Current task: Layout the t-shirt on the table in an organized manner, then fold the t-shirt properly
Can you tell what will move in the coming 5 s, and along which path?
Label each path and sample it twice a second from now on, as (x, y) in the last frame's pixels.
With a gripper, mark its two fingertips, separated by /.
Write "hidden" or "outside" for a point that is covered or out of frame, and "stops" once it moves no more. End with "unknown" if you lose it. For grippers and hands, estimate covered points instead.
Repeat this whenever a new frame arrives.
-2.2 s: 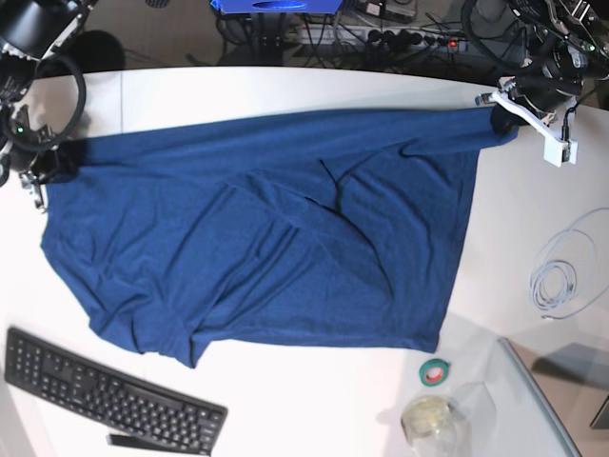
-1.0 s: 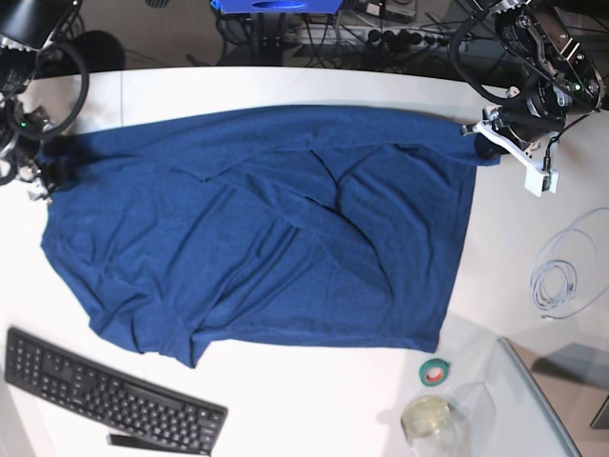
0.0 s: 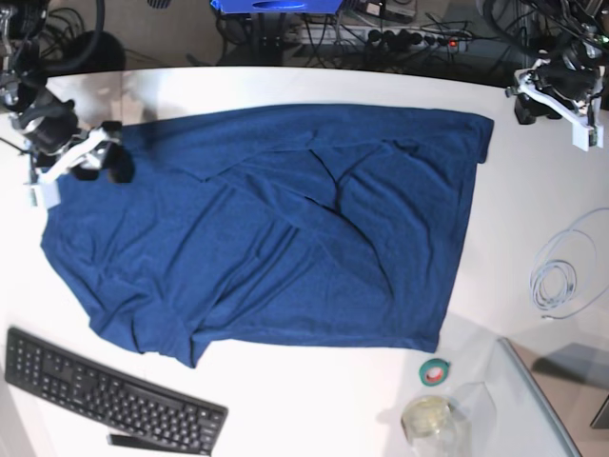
robot's left gripper: (541, 116)/(517, 119) (507, 87)/(485, 91) (509, 117)/(489, 125) (483, 120)/(478, 122) (491, 137)/(491, 137) (491, 172)/(490, 172) (461, 188)/(460, 188) (513, 173)/(481, 191) (594, 84)/(561, 96) (586, 59)/(557, 74) (586, 59)/(557, 75)
robot's right gripper: (126, 187)/(97, 184) (187, 149)/(160, 159) (188, 151)/(161, 161) (188, 151)/(160, 161) (188, 152)/(160, 162) (188, 152)/(160, 162) (189, 151)/(162, 161) (189, 153)/(161, 166) (299, 109)/(273, 151) (311, 119)/(293, 153) (313, 132)/(298, 160)

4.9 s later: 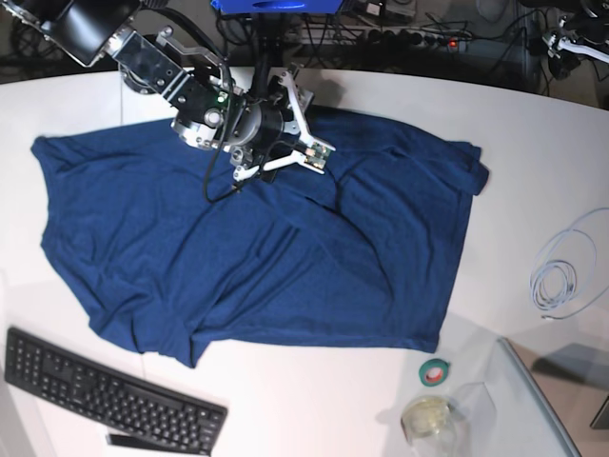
robot's left gripper: (586, 59)/(557, 75) (585, 60)/(556, 75) (585, 60)/(556, 75) (576, 52)/(548, 69) (576, 57)/(548, 73) (577, 57)/(549, 73) (577, 57)/(549, 73) (569, 87)/(535, 99) (530, 132)/(489, 137) (460, 183)/(422, 181) (477, 164)/(449, 167)
robot's right gripper: (315, 126)/(297, 159) (306, 140)/(300, 152) (299, 135)/(293, 146) (306, 154)/(305, 154) (281, 196)/(281, 196) (267, 218)/(266, 219) (315, 199)/(296, 224) (435, 148)/(423, 175) (380, 211)/(357, 229) (196, 235)/(168, 243) (182, 231)/(155, 239)

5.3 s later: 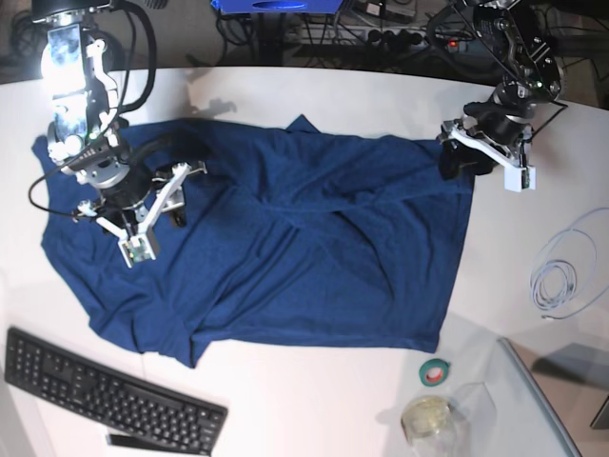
robot's left gripper: (473, 169)/(445, 173) (472, 162)/(445, 167) (458, 173)/(451, 175) (461, 188)/(460, 188) (451, 209)/(451, 209) (488, 202)/(458, 223) (483, 148)/(454, 167) (464, 167)/(440, 184) (451, 172)/(450, 173) (454, 167)/(453, 167) (453, 167)/(452, 168)
robot's right gripper: (181, 230)/(155, 238) (182, 230)/(155, 238) (181, 222)/(155, 229) (182, 222)/(155, 230) (182, 222)/(155, 230) (182, 211)/(155, 218) (171, 200)/(145, 202) (109, 200)/(87, 194) (56, 169)/(40, 146) (61, 162)/(52, 136) (62, 168)/(56, 148)

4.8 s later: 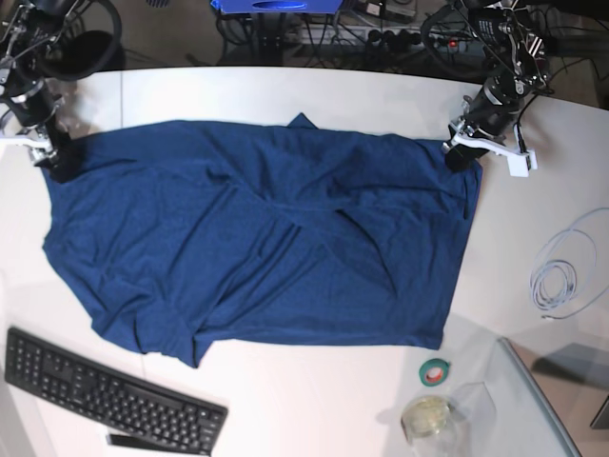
blue t-shirt: (259, 236) (259, 236) (265, 224) (272, 212) (267, 202) (262, 195) (262, 193) stops
robot's left gripper: (453, 167)/(452, 168) (453, 167)/(452, 168) (477, 193)/(476, 193) (496, 158)/(495, 159) (478, 142)/(477, 143) (480, 136)/(479, 137) (479, 130)/(478, 131) (478, 123)/(477, 124) (478, 119)/(477, 120) (516, 101)/(492, 117) (570, 126)/(547, 141)
robot's right gripper: (62, 172)/(55, 147) (64, 154)/(64, 152) (41, 172)/(41, 171) (44, 154)/(44, 152) (53, 121)/(53, 119) (46, 117)/(45, 115) (46, 117)/(46, 116) (47, 107)/(47, 106) (50, 111)/(49, 107) (42, 134)/(35, 103) outside

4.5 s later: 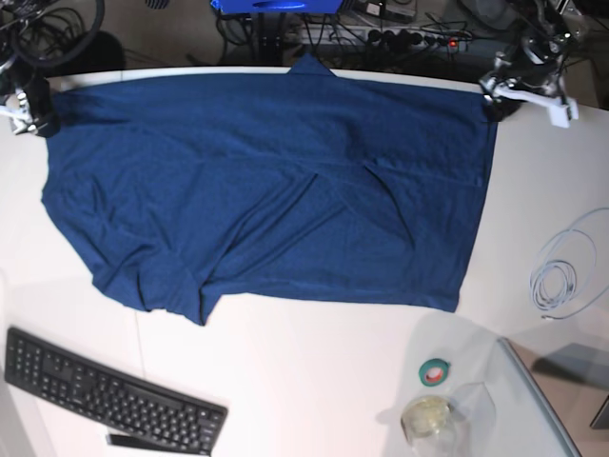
blue t-shirt: (263, 189) (263, 189) (263, 189) (263, 189) (263, 189) (262, 190) (261, 191) (254, 201) (259, 198) stops
robot's left gripper: (516, 101)/(492, 117) (570, 126)/(547, 141) (541, 150)/(541, 150) (496, 160)/(496, 160) (500, 154)/(500, 154) (485, 161)/(484, 161) (481, 169)/(481, 169) (474, 158)/(474, 159) (477, 167)/(477, 167) (463, 170)/(462, 170) (457, 164)/(457, 164)
robot's right gripper: (42, 134)/(35, 103) outside (78, 288)/(51, 279) (158, 330)/(124, 336) (161, 319)/(127, 324) (143, 315)/(142, 315) (130, 327)/(129, 327) (124, 309)/(123, 309) (161, 248)/(160, 248) (185, 283)/(157, 286) (192, 290)/(167, 291)

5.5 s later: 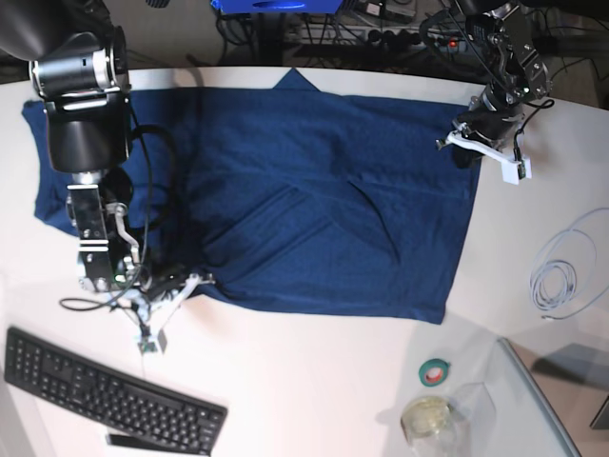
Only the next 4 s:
robot's left gripper: (459, 162)/(459, 162) (463, 161)/(463, 161) (463, 159)/(463, 159) (464, 158)/(463, 158) (474, 155)/(474, 155) stops
robot's right gripper: (174, 305)/(173, 305) (166, 334)/(165, 334) (165, 346)/(164, 346) (132, 354)/(131, 354) (117, 367)/(116, 366) (190, 282)/(188, 282) (218, 328)/(193, 331) (171, 320)/(132, 319) (155, 298)/(154, 298)

